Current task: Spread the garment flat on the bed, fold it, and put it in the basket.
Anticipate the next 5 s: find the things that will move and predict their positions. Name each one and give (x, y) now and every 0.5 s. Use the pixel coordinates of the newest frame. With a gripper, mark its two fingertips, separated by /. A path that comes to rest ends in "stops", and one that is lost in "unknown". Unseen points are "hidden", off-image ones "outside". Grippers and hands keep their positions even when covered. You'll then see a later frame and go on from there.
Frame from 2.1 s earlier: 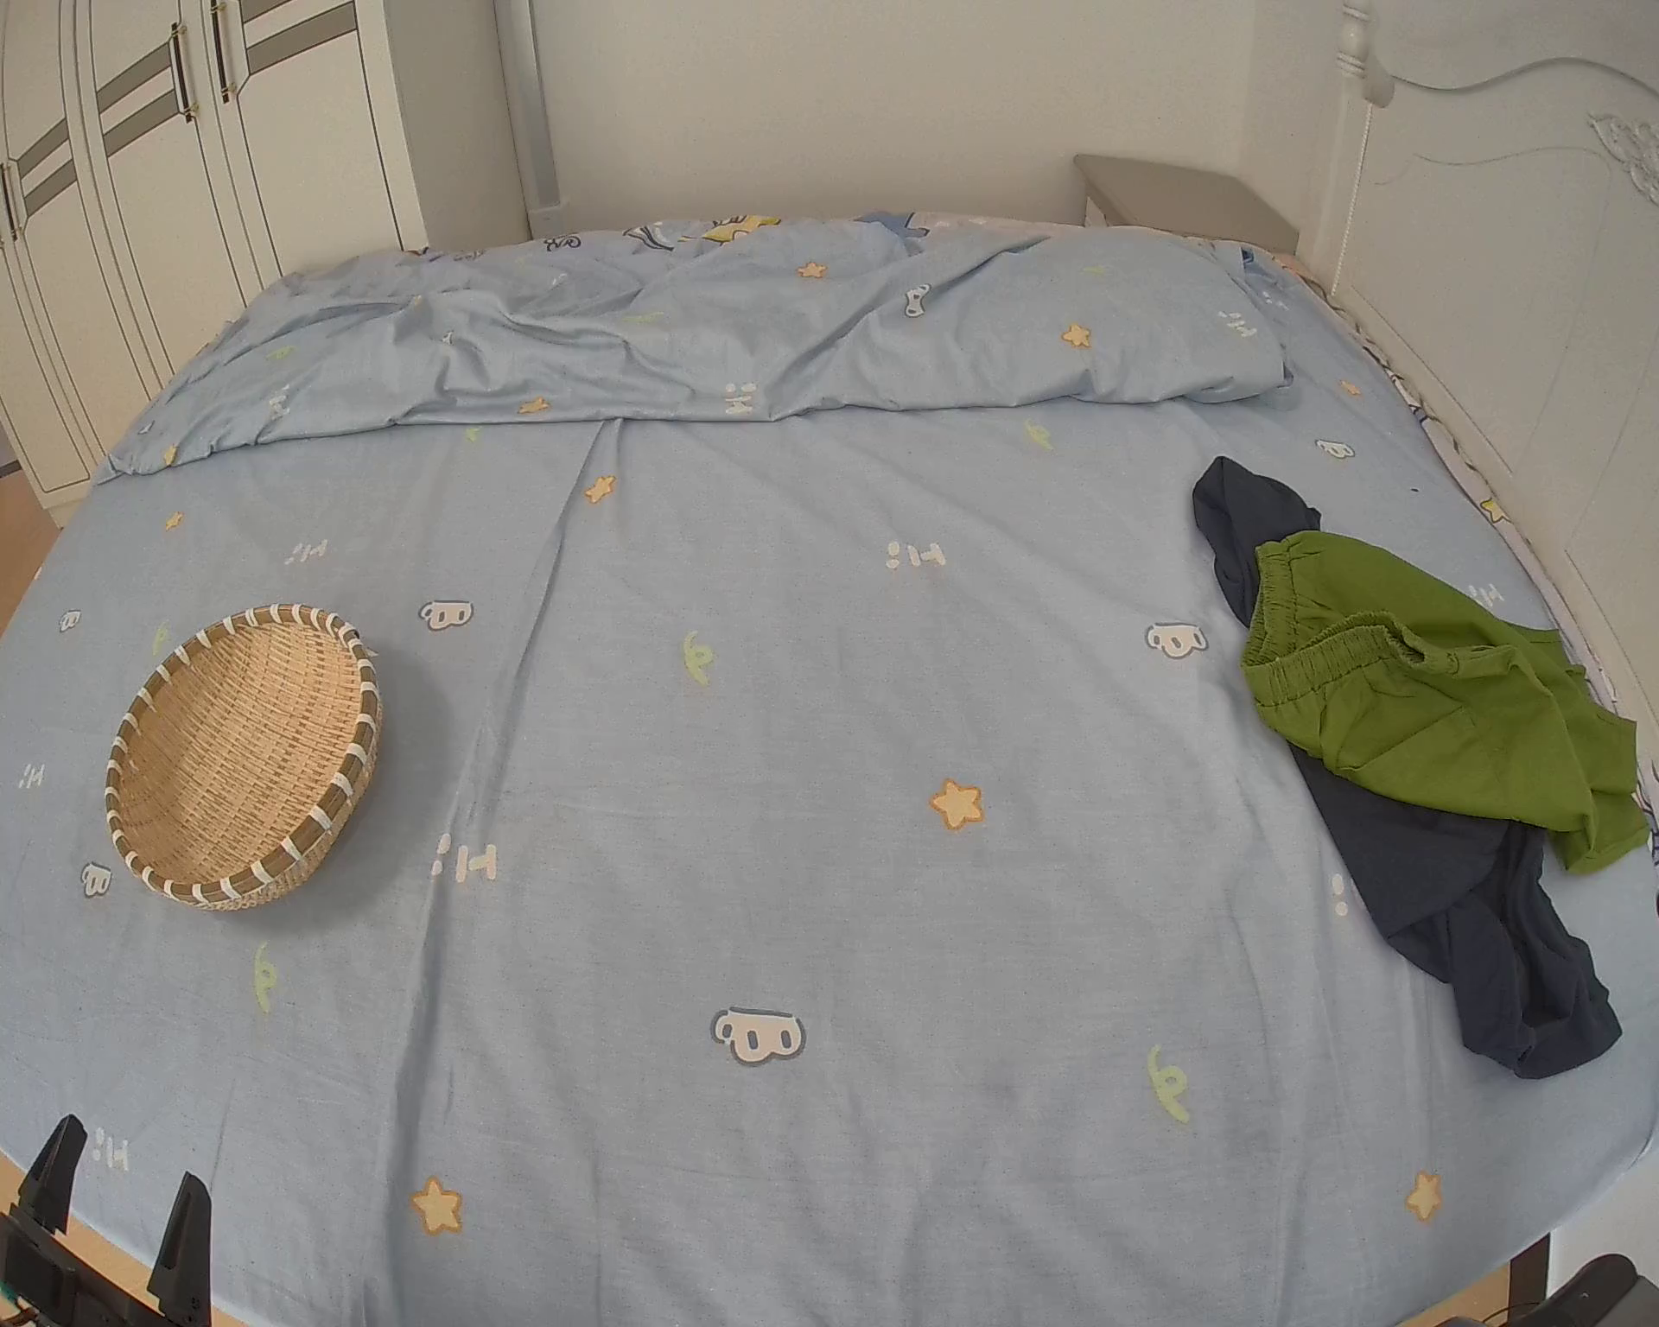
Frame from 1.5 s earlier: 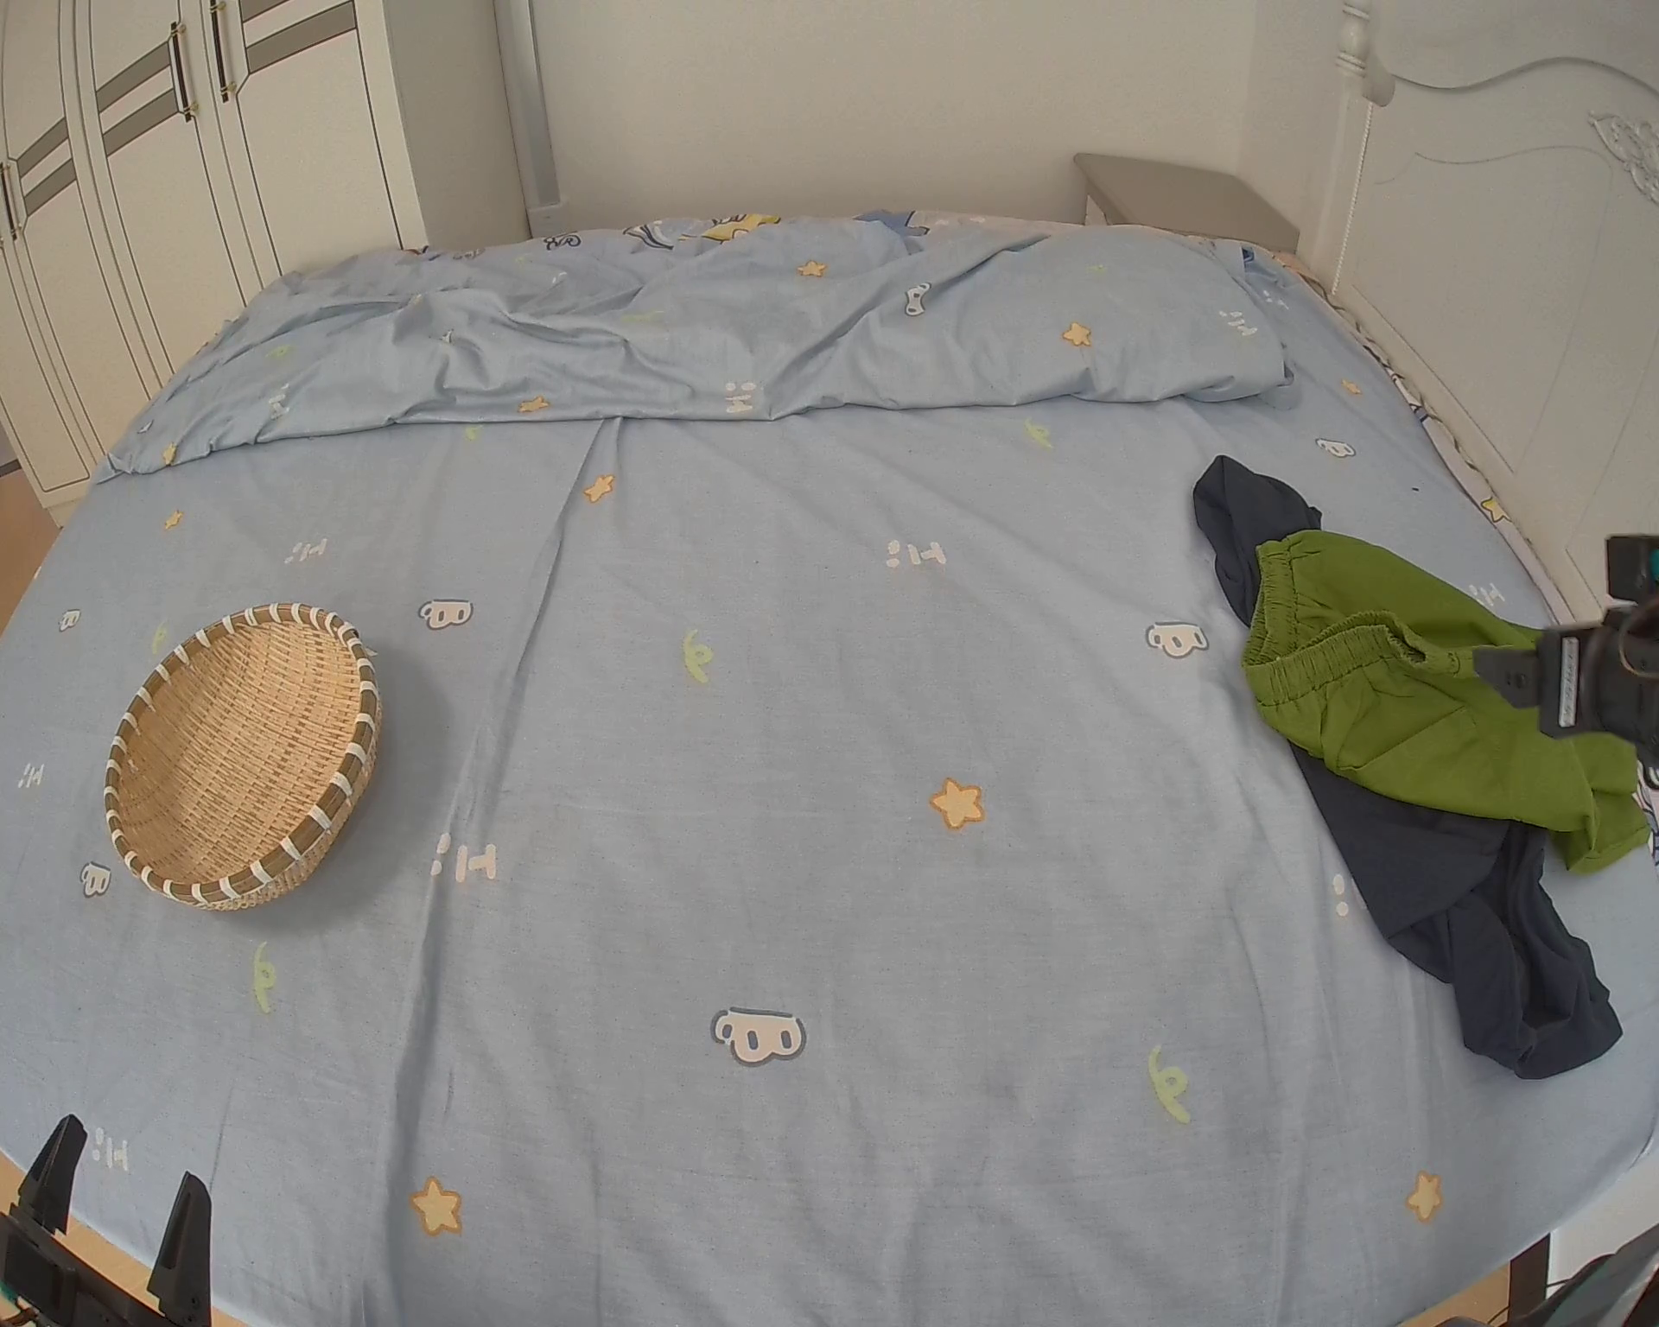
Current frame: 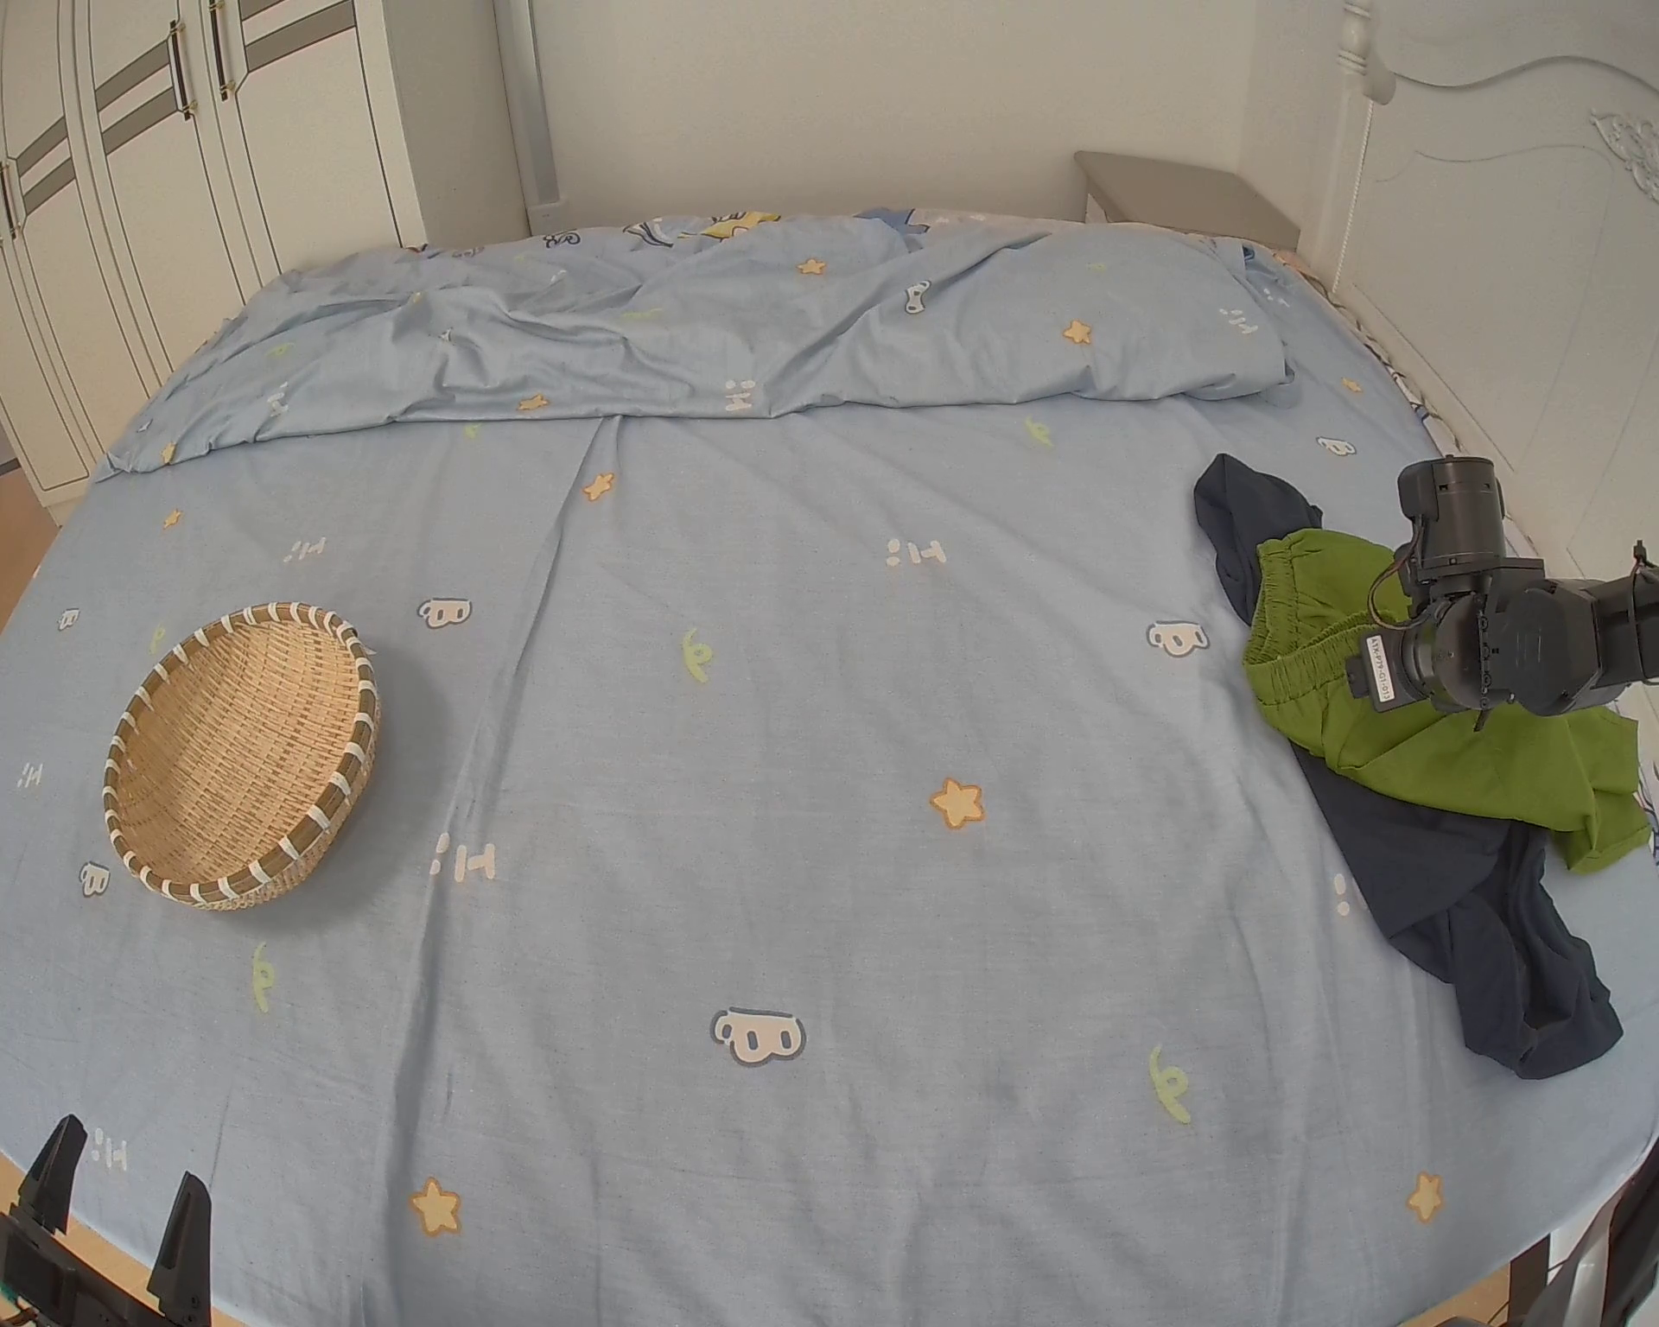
green drawstring shorts: (1431, 695) (1433, 693) (1436, 692) (1429, 696) (1378, 706) (1327, 715) (1238, 769) (1068, 866) (1055, 905) (1042, 945) (1032, 977)
robot's right gripper: (1354, 673)/(1458, 635) (1384, 666)/(1446, 644) (1419, 658)/(1430, 654) (1444, 653)/(1457, 651) (1331, 624)/(1348, 630) (1190, 604)/(1211, 610) (1037, 710)/(1060, 716) (763, 779)/(793, 785) (584, 899)/(807, 915) (707, 895)/(937, 912) (1324, 706)/(1405, 804)

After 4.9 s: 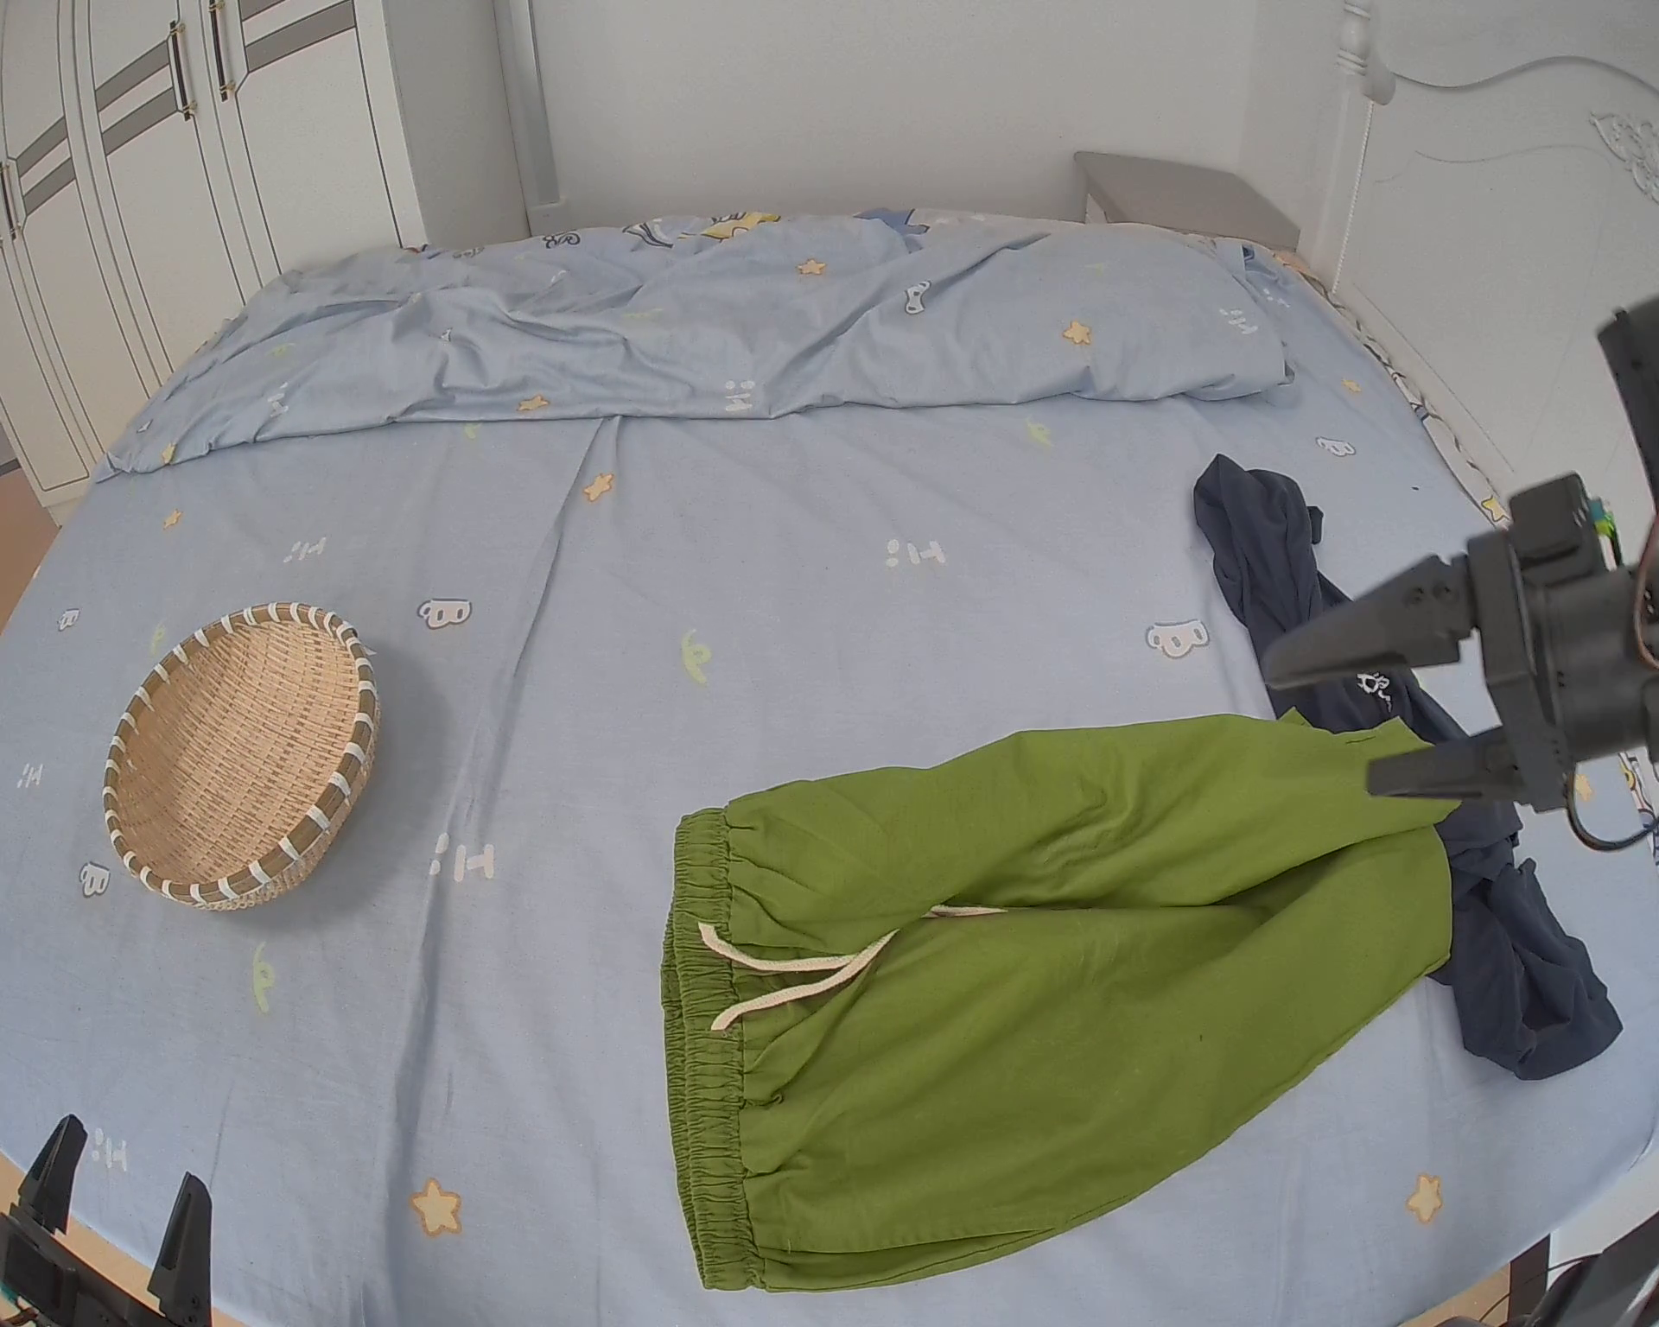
green drawstring shorts: (1032, 977) (1032, 977) (1032, 977) (1032, 977) (1032, 977) (1032, 977) (1032, 977) (1030, 976) (1007, 962) (934, 980) (885, 1001)
robot's left gripper: (71, 1111)/(186, 1172) (63, 1105)/(178, 1165) (19, 1025)/(53, 1108) (419, 1129)/(449, 1149) (658, 1305)/(744, 1322) (672, 1296)/(770, 1285) (685, 1247)/(795, 1228) (724, 1230)/(788, 1218) (716, 1205)/(726, 1201) (499, 1146)/(505, 1139) (433, 1143)/(438, 1138)
robot's right gripper: (1263, 676)/(1360, 777) (1413, 728)/(1465, 818) (1415, 749)/(1468, 832) (1395, 793)/(1454, 860) (1361, 845)/(1427, 884) (1352, 863)/(1422, 898) (1352, 863)/(1421, 898) (1352, 863)/(1422, 899) (1341, 871)/(1412, 906) (1309, 1036)/(1387, 1041) (1263, 1154)/(1337, 1128)

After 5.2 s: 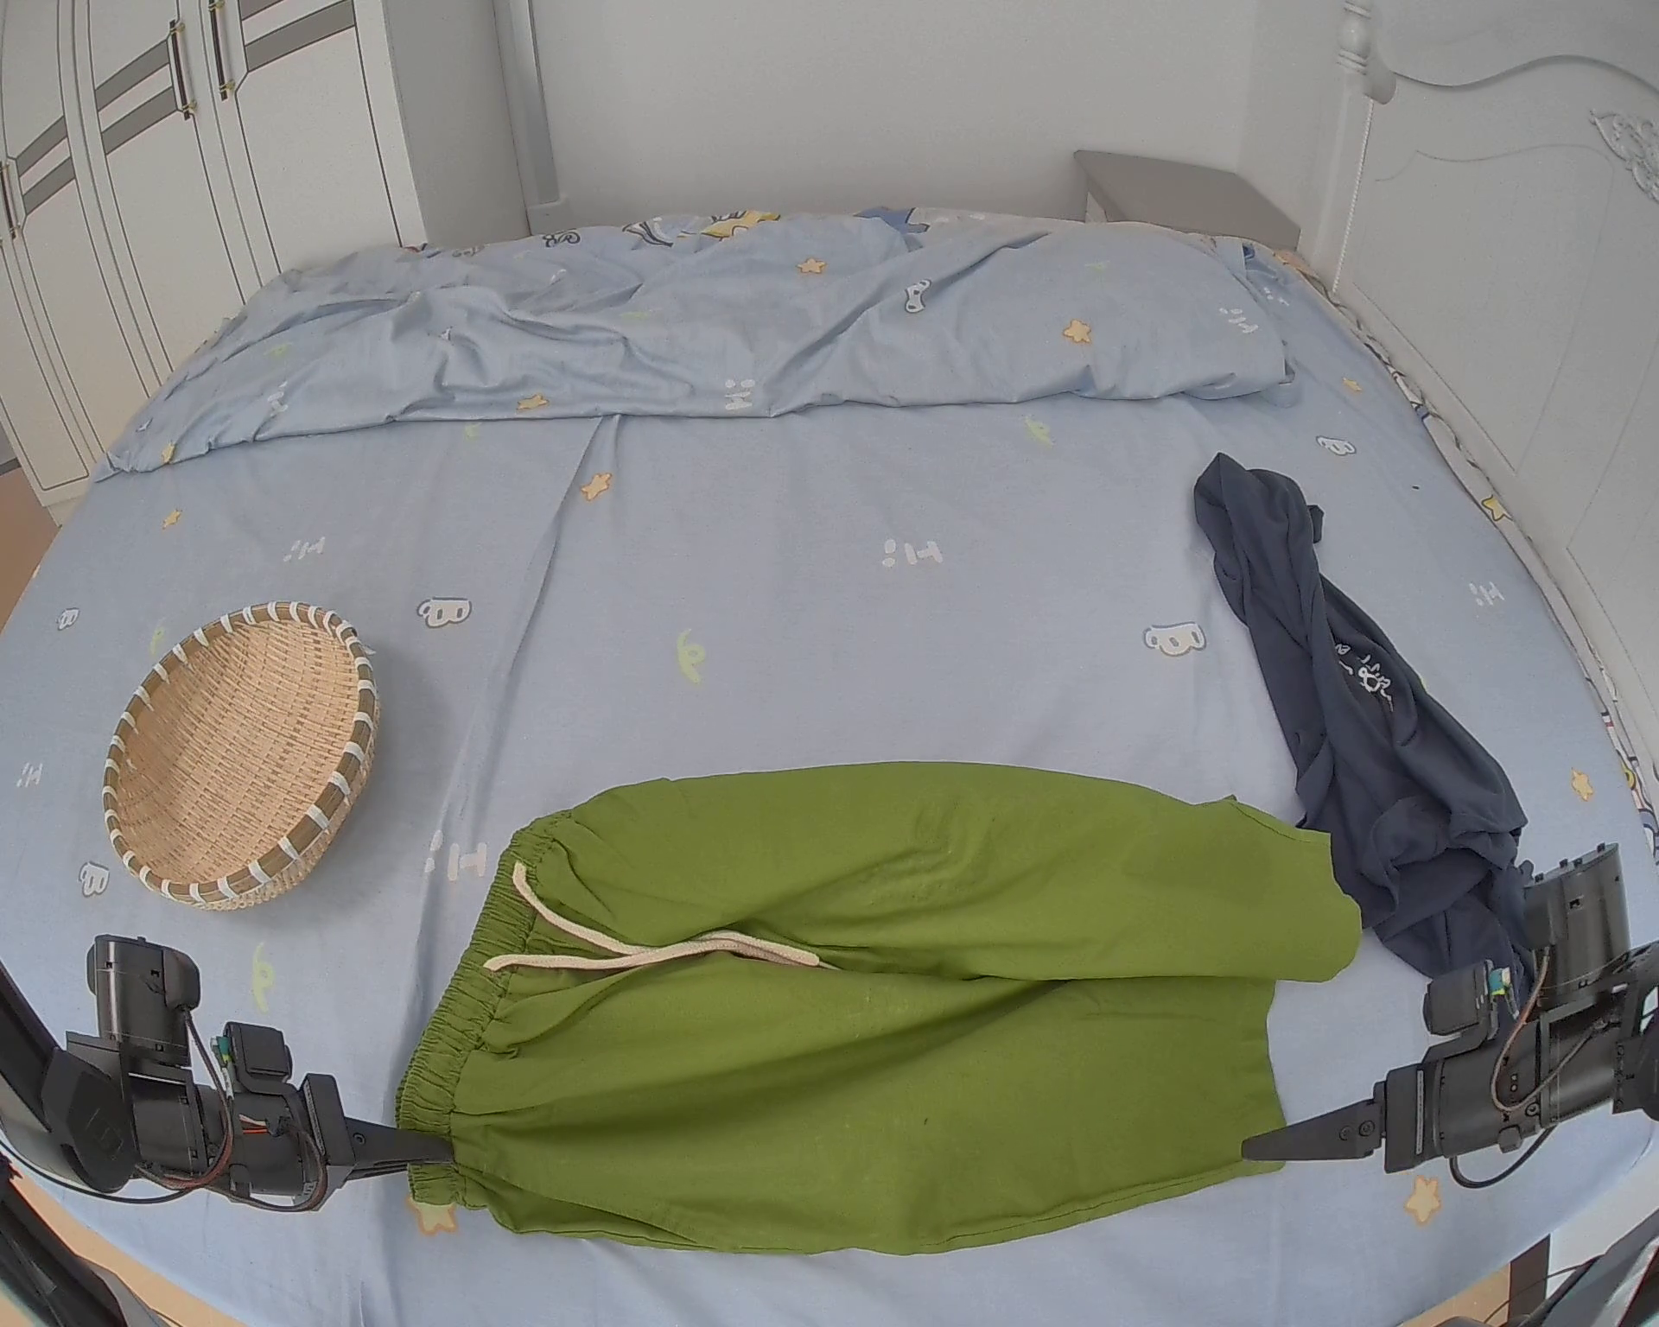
green drawstring shorts: (881, 1006) (881, 1006) (881, 1006) (881, 1007) (874, 1040) (863, 1089) (861, 1114) stops
robot's left gripper: (433, 1144)/(438, 1139) (433, 1150)/(438, 1145) (433, 1150)/(439, 1145) (433, 1151)/(438, 1146) (424, 1164)/(430, 1158) (415, 1242)/(422, 1239) (409, 1266)/(416, 1265) (416, 1280)/(423, 1280) (381, 1279)/(450, 1273) (307, 1038)/(360, 990) (386, 823)/(442, 733)
robot's right gripper: (1239, 1152)/(1305, 1134) (1212, 1156)/(1280, 1147) (1196, 1152)/(1264, 1144) (1226, 1143)/(1242, 1143) (1260, 1163)/(1265, 1163) (1282, 1243)/(1287, 1242) (1288, 1267)/(1294, 1266) (1286, 1268)/(1291, 1267) (1251, 1268)/(1325, 1248) (1322, 1132)/(1384, 1114) (1373, 884)/(1430, 876)

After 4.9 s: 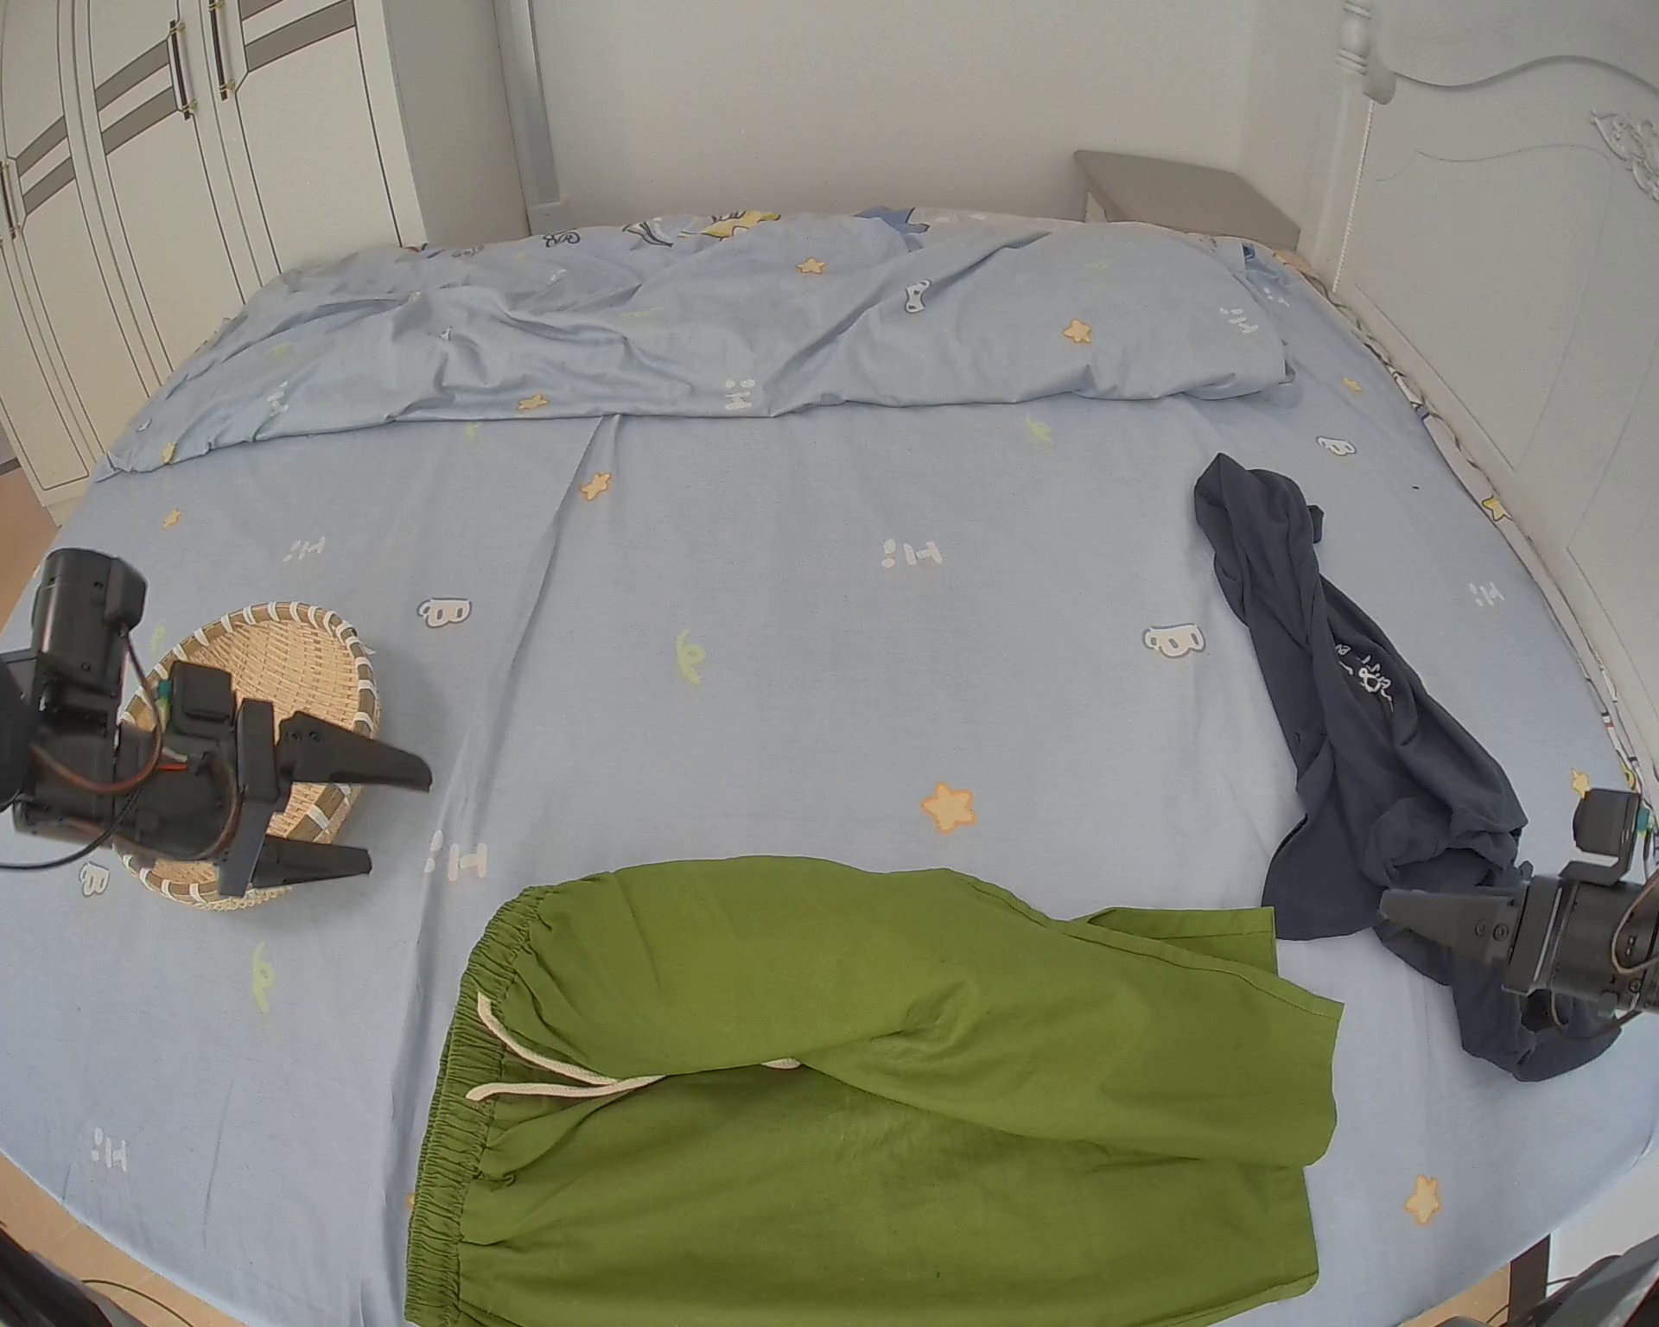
green drawstring shorts: (861, 1122) (861, 1122) (861, 1122) (861, 1125) (861, 1128) (860, 1128) (858, 1124) (857, 1117) (868, 1092) (890, 1017) (882, 975)
robot's left gripper: (363, 849)/(418, 763) (488, 861)/(551, 777) (529, 908)/(597, 828) (587, 910)/(594, 903) (561, 945)/(569, 938) (549, 926)/(556, 919) (545, 913)/(552, 907) (542, 905)/(548, 898) (518, 878)/(524, 871) (488, 785)/(494, 779) (459, 771)/(464, 767)
robot's right gripper: (1378, 907)/(1434, 898) (1349, 887)/(1407, 877) (1338, 903)/(1396, 891) (1334, 911)/(1392, 897) (1337, 935)/(1397, 926) (1282, 1017)/(1349, 1004) (1243, 1053)/(1304, 1041) (1279, 1029)/(1283, 1028) (1322, 942)/(1326, 941) (1338, 717)/(1342, 718) (1249, 580)/(1254, 582)

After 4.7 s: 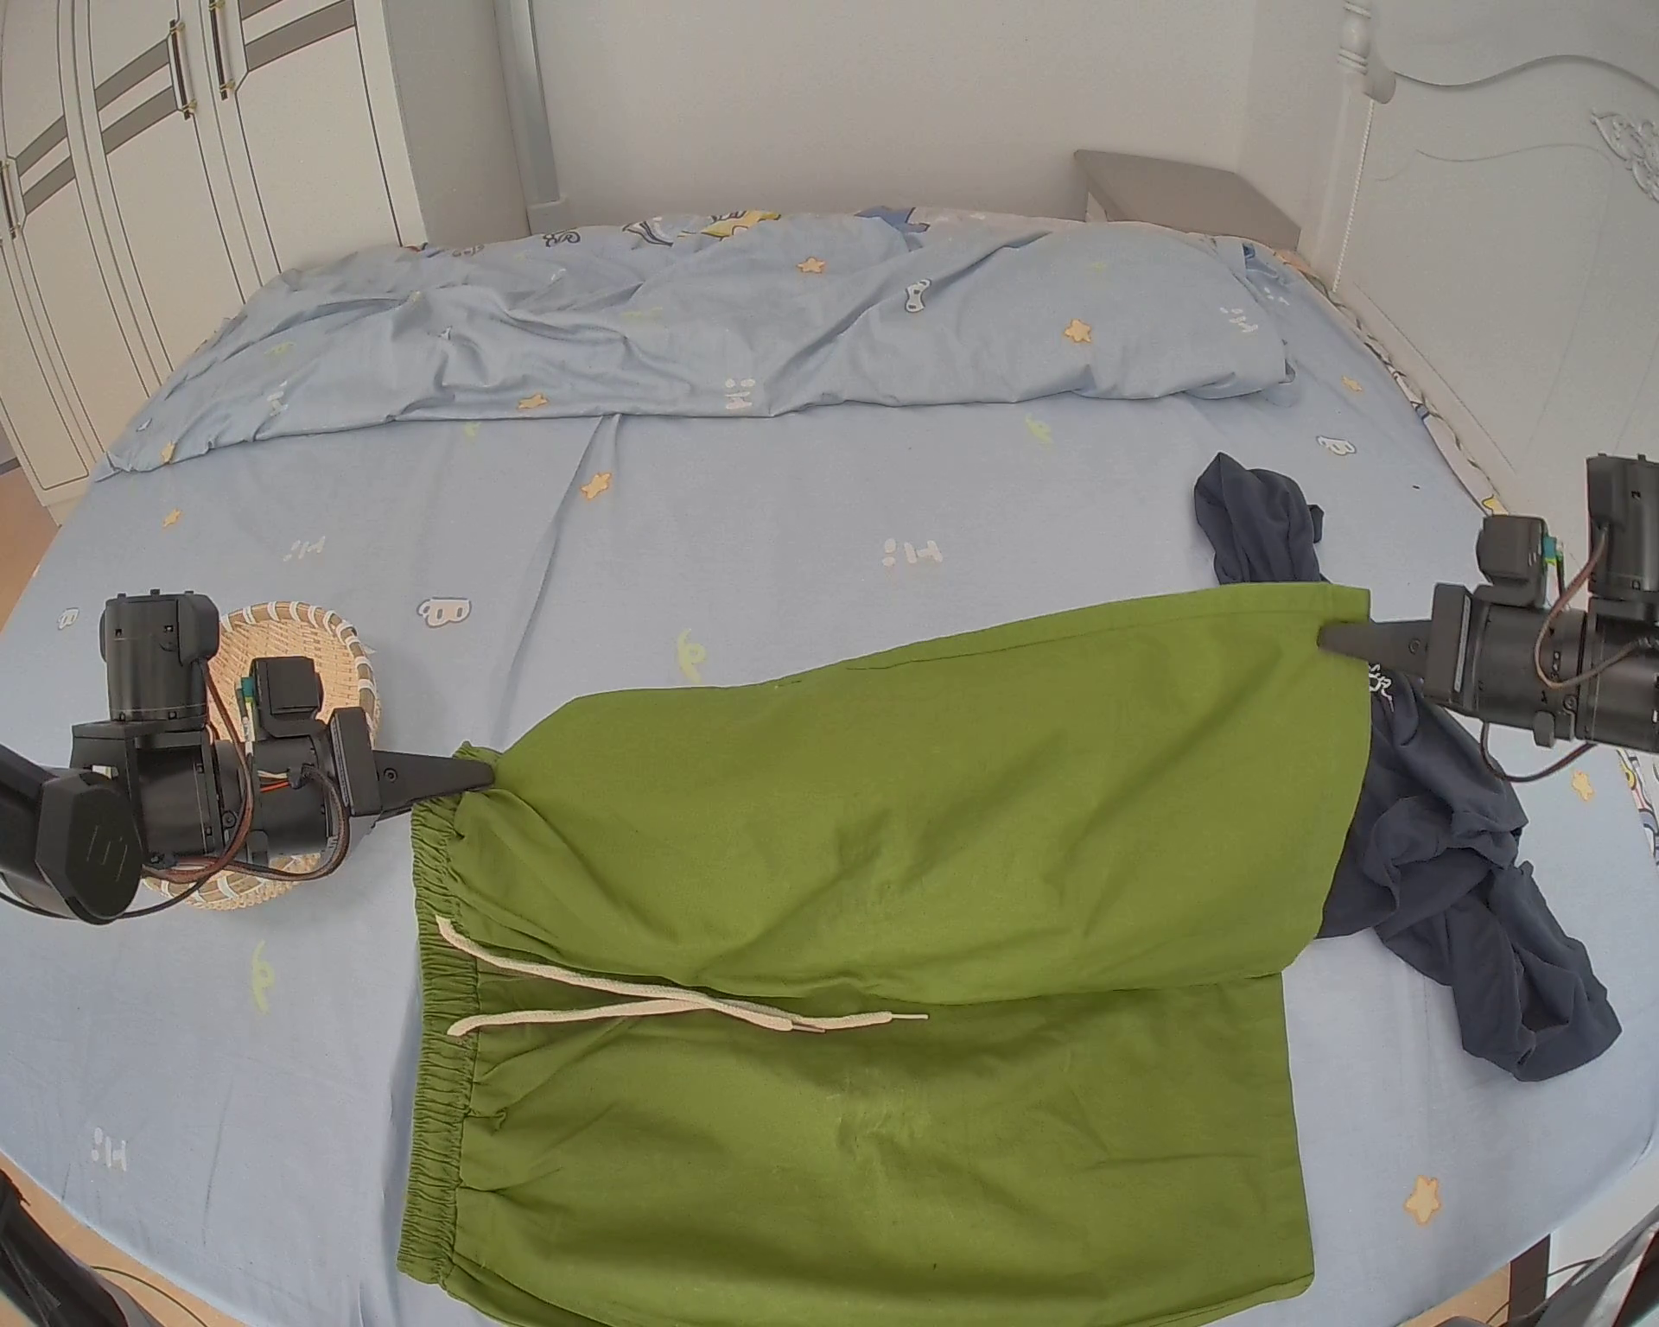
green drawstring shorts: (894, 987) (874, 967) (874, 960) (869, 976) (864, 988) stops
robot's left gripper: (473, 767)/(478, 762) (454, 763)/(459, 759) (466, 742)/(471, 738) (485, 767)/(490, 764) (481, 756)/(487, 752) (461, 762)/(520, 718) (432, 751)/(492, 701) (468, 727)/(526, 668) (528, 793)/(588, 739) (492, 763)/(549, 703) (444, 892)/(485, 811)
robot's right gripper: (1313, 642)/(1317, 643) (1214, 570)/(1219, 571) (1175, 558)/(1179, 559) (1152, 596)/(1163, 599) (1133, 620)/(1204, 644) (1144, 644)/(1216, 668) (1153, 653)/(1226, 676) (1173, 699)/(1245, 720) (1193, 727)/(1263, 744) (1201, 733)/(1271, 750) (1266, 934)/(1333, 937)

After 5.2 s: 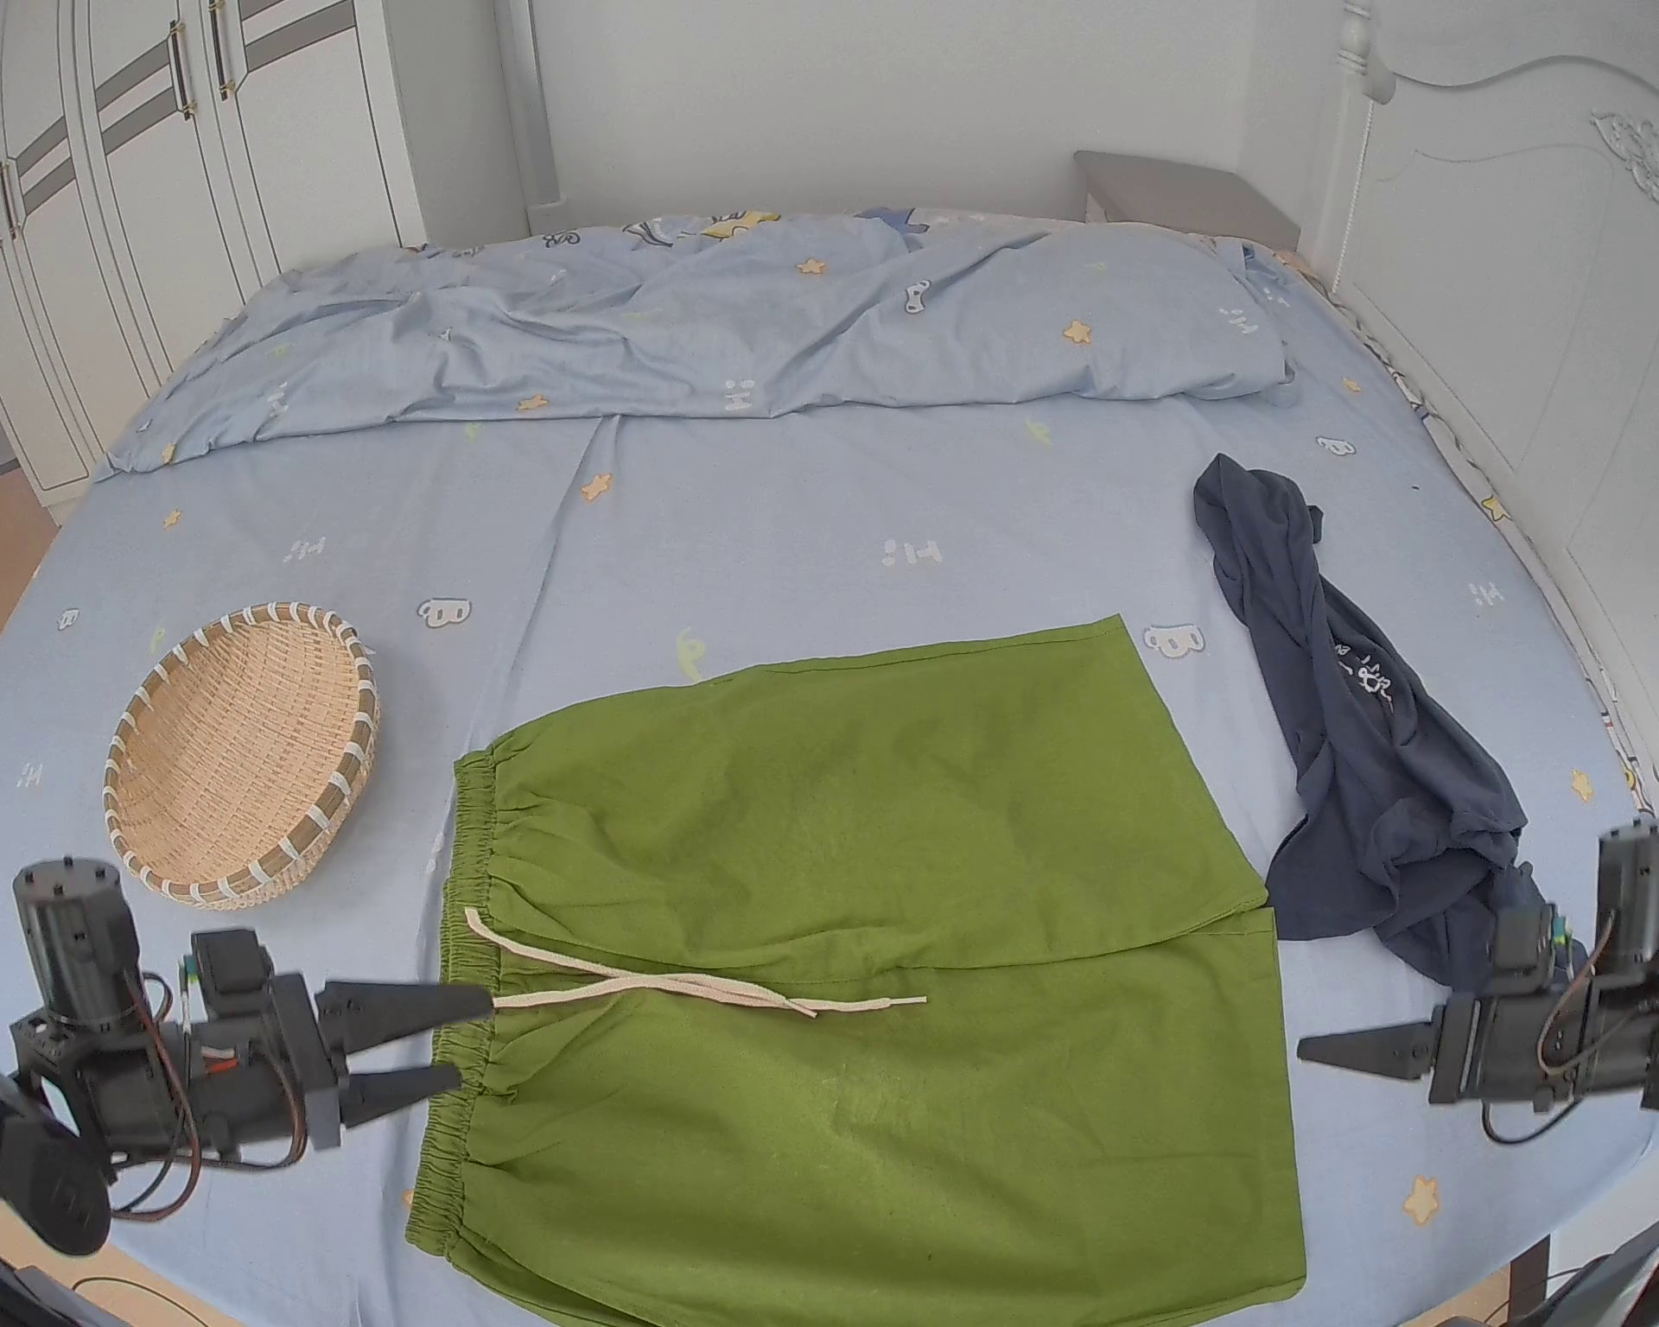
robot's left gripper: (448, 1056)/(474, 986) (428, 1193)/(480, 1183) (400, 1224)/(459, 1209) (421, 1240)/(480, 1225) (428, 1220)/(487, 1202) (454, 1205)/(459, 1203) (447, 1208)/(453, 1206) stops
robot's right gripper: (1292, 1048)/(1353, 1044) (1320, 1178)/(1371, 1162) (1320, 1197)/(1370, 1183) (1319, 1201)/(1369, 1186) (1320, 1200)/(1370, 1186) (1319, 1201)/(1369, 1187) (1280, 1240)/(1344, 1216) (1253, 1287)/(1321, 1255) (1204, 1313)/(1273, 1270) (1230, 1293)/(1249, 1282) (1242, 1288)/(1247, 1285)

